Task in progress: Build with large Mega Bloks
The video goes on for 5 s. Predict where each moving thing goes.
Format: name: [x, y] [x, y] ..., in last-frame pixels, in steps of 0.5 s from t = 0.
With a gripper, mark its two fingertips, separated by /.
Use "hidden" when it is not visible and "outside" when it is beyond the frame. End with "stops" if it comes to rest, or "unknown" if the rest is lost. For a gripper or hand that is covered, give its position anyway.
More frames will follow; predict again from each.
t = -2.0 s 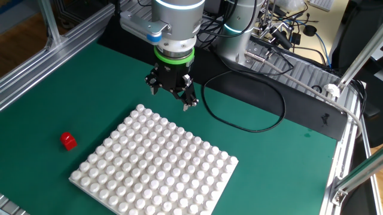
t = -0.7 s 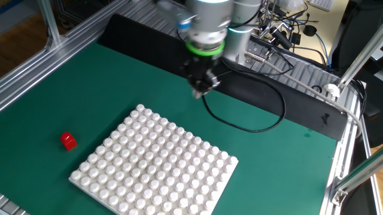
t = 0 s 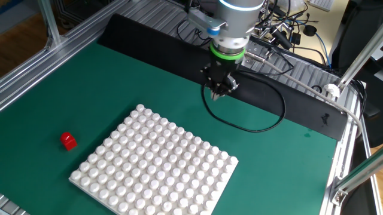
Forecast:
robot gripper: [212, 99]/[215, 100] [213, 103]/[215, 104] [213, 105]/[215, 106] [215, 101]/[218, 103] [217, 101]/[220, 103] [217, 102]/[220, 104] [217, 102]/[219, 104] [213, 116]/[216, 118] [209, 134]/[212, 136] [194, 122]/[197, 124] [161, 119]/[164, 121]

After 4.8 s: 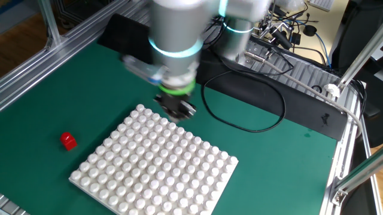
robot gripper: [172, 121]/[175, 122] [145, 117]/[148, 119] [108, 110]/[111, 112] [94, 116]/[96, 118] stops

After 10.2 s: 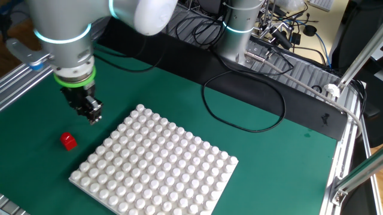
robot gripper: [87, 119]/[92, 124] [78, 123]/[82, 128] [68, 127]/[73, 132] [62, 129]/[68, 134] [63, 129]/[69, 136] [63, 131]/[69, 138] [64, 133]/[70, 140] [64, 136]/[71, 142] [65, 138]/[72, 145] stops

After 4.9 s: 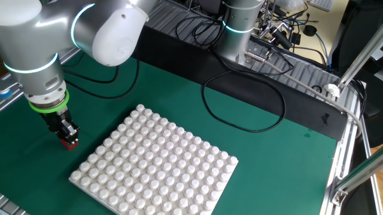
red block: [69, 141] [69, 141] [69, 147] [75, 154] [85, 160] [92, 159] [92, 161] [95, 157] [93, 158] stops
robot gripper: [66, 140]/[71, 145] [66, 140]/[71, 145] [66, 147]/[71, 152] [72, 153]/[77, 158] [82, 159]/[88, 165] [89, 159]/[95, 164] [90, 160]/[96, 165] [95, 156]/[100, 160] [92, 157]/[97, 162] stops

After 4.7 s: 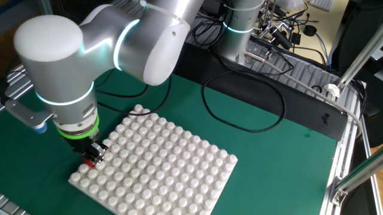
robot gripper: [90, 158]/[96, 162] [92, 159]/[99, 164] [95, 159]/[102, 163] [100, 156]/[107, 162] [105, 154]/[112, 160] [108, 148]/[115, 153] [111, 135]/[116, 140] [113, 124]/[119, 128] [113, 120]/[118, 124] stops

